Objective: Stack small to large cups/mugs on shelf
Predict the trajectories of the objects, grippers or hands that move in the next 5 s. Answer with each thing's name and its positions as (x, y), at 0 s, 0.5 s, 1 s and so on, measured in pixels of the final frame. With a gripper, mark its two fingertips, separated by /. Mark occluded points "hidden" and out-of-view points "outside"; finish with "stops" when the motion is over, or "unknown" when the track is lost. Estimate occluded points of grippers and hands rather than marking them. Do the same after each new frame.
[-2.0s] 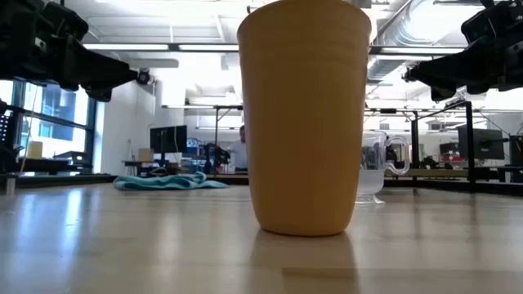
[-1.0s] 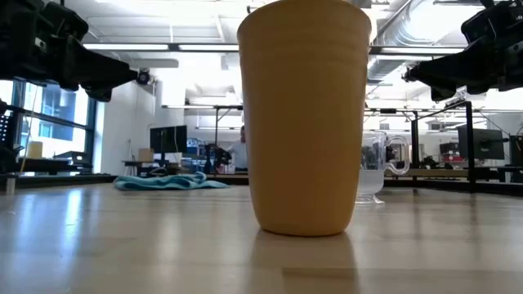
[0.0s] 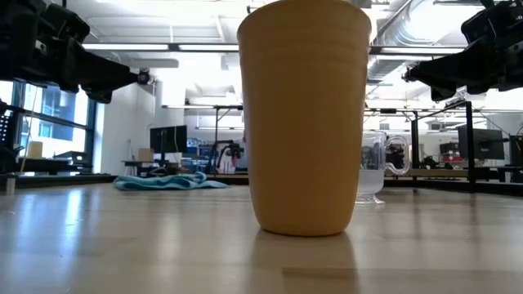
robot's left gripper: (138, 79)/(132, 76) (138, 79)/(132, 76) (138, 79)/(132, 76) (138, 75)/(132, 71) (137, 63)/(130, 55) (125, 12)/(114, 4) (125, 23)/(111, 12) (145, 25)/(133, 14) (168, 12)/(157, 3) (172, 11)/(161, 3) outside
robot's right gripper: (417, 71)/(410, 75) (417, 71)/(410, 75) (417, 71)/(410, 75) (417, 71)/(410, 75) (417, 70)/(410, 75) (416, 62)/(410, 67) (430, 9)/(421, 16) (410, 38)/(402, 44) (411, 60)/(404, 66) (414, 55)/(406, 61) (414, 55)/(406, 60)

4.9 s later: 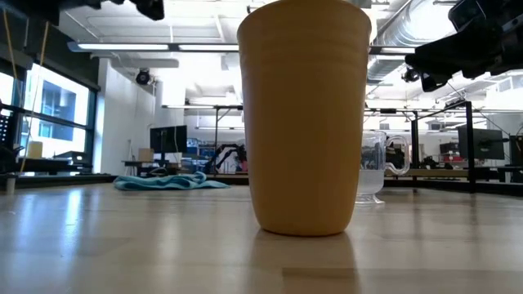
clear glass mug: (361, 166) (361, 166) (361, 166) (361, 166) (361, 166) (361, 166) (361, 166) (365, 166) (416, 166) stops
robot's left gripper: outside (204, 44)/(194, 40) (241, 61)/(232, 62) (254, 52)/(244, 57) (266, 72)/(257, 79) (277, 77)/(267, 84) (268, 86)/(258, 93) (261, 91)/(260, 92) (269, 72)/(268, 73) (279, 35)/(279, 35) (288, 22)/(288, 22)
robot's right gripper: (414, 54)/(406, 60) (410, 58)/(403, 63) (408, 62)/(402, 67) (407, 64)/(401, 69) (407, 66)/(401, 71) (410, 76)/(404, 81) stops

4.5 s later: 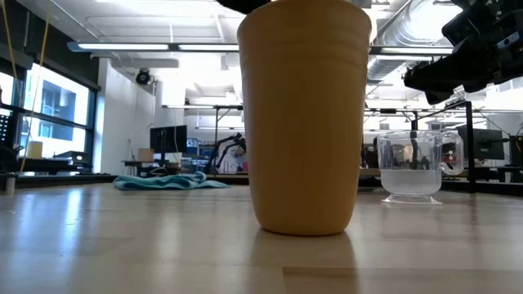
robot's left gripper: (279, 35)/(279, 35) (288, 22)/(288, 22) (299, 52)/(299, 52) (291, 66)/(291, 66) (288, 85)/(288, 85) (282, 97)/(282, 97) (279, 98)/(279, 98) (280, 98)/(280, 98) (281, 98)/(281, 98) (285, 95)/(285, 95) (288, 93)/(288, 93)
robot's right gripper: (411, 79)/(405, 84) (411, 79)/(405, 84) (413, 83)/(406, 88) (413, 90)/(406, 94) stops

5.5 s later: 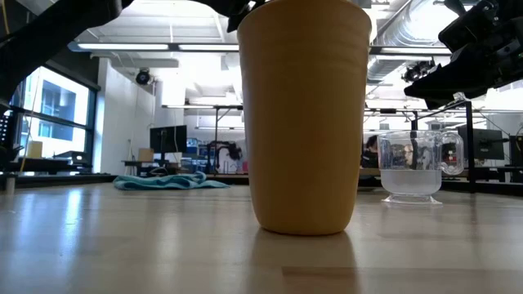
robot's left gripper: (288, 93)/(288, 93) (289, 93)/(288, 93) (288, 93)/(288, 94) (290, 93)/(289, 93) (293, 69)/(293, 68) outside outside outside outside outside outside
robot's right gripper: (412, 88)/(405, 93) (412, 88)/(405, 93) (413, 92)/(406, 96) (413, 92)/(406, 96) (413, 92)/(406, 96) (409, 81)/(403, 86) (407, 15)/(399, 23) outside outside/(366, 3) (366, 10)/(360, 19) outside/(353, 1)

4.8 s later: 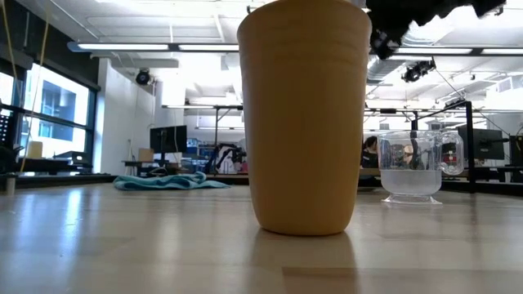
orange plastic cup: (304, 114) (304, 114) (304, 114) (304, 114) (304, 114) (303, 113) (303, 111) (316, 98) (332, 82) (321, 67) (324, 58)
robot's left gripper: outside outside outside (174, 11)/(173, 6) (174, 7)/(172, 3) (174, 8)/(172, 3) (173, 10)/(170, 5) (173, 10)/(170, 5) (173, 13)/(170, 8) (171, 20)/(168, 15) (171, 20)/(167, 15)
robot's right gripper: (367, 6)/(359, 18) outside (312, 15)/(309, 30) (314, 25)/(315, 41) (319, 48)/(320, 62) (323, 51)/(324, 66) (324, 63)/(325, 76) (326, 75)/(326, 75) (328, 46)/(327, 46) (323, 45)/(323, 45) (330, 39)/(330, 39)

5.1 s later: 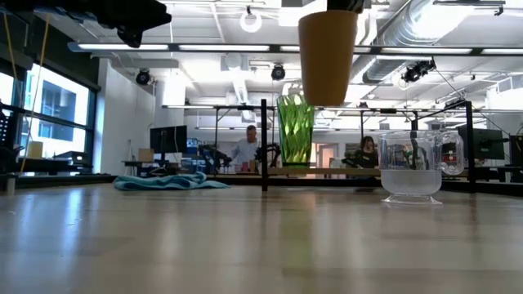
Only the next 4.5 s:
orange plastic cup: (327, 56) (350, 47) (364, 82) (352, 100) (346, 116) (346, 125) (346, 133) (348, 137) stops
robot's left gripper: (171, 20)/(167, 15) (171, 20)/(168, 14) (172, 2)/outside (172, 2)/outside (172, 8)/(168, 2) stops
robot's right gripper: (331, 34)/(331, 34) (358, 28)/(358, 28) (375, 63)/(375, 63) (360, 83)/(360, 83) (354, 104)/(354, 104) (357, 114)/(357, 114) (355, 119)/(355, 119) stops

